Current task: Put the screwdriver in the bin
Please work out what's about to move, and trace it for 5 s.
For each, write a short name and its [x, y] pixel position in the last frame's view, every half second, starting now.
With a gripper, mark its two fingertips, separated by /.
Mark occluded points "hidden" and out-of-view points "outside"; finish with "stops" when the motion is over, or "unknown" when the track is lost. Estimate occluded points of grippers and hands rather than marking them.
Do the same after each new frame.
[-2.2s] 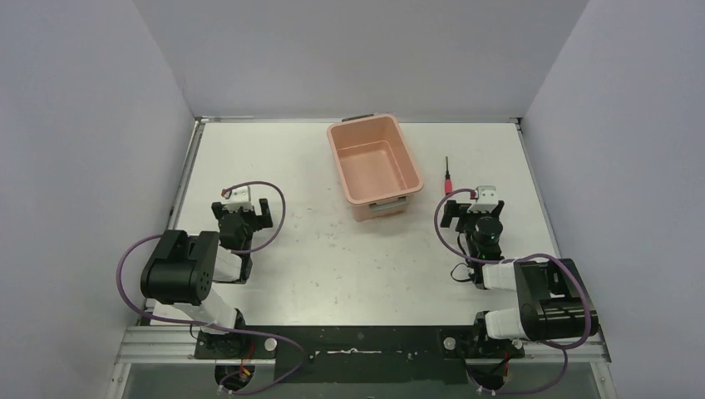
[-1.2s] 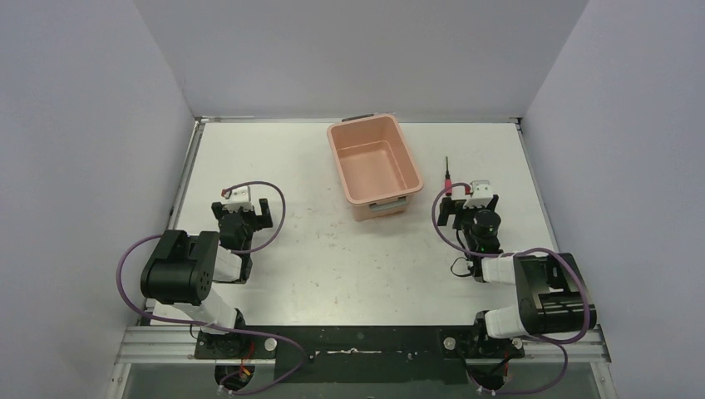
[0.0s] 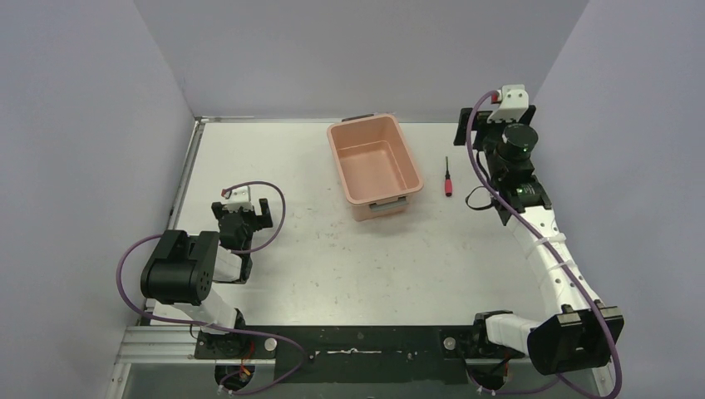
red-handled screwdriver: [447, 177] [447, 177] [447, 177] [447, 177] [447, 177] [447, 177] [454, 164] [470, 132] [460, 117] [421, 125] [385, 141]
right gripper: [459, 142]/[518, 140] [459, 130]/[515, 129] [449, 136]/[498, 136] [438, 156]/[477, 156] [435, 177]/[464, 177] [440, 185]/[457, 185] [450, 173]/[460, 173] [466, 141]/[476, 141] [455, 126]/[466, 126] [415, 134]/[427, 134] [379, 151]/[390, 151]

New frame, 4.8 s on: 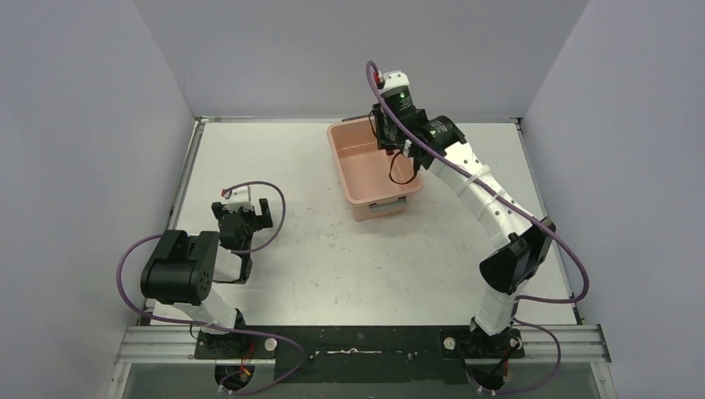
red-handled screwdriver: [388, 137] [382, 145] hidden hidden hidden hidden [376, 182] stops
right gripper: [381, 147]/[393, 147] [376, 163]/[386, 163] [373, 183]/[383, 183] [370, 193]/[382, 191] [365, 196]/[390, 193] [361, 194]/[396, 190] [357, 162]/[398, 157] [360, 145]/[405, 140] [387, 127]/[435, 123] [428, 116]/[479, 116] [449, 118]/[501, 118]

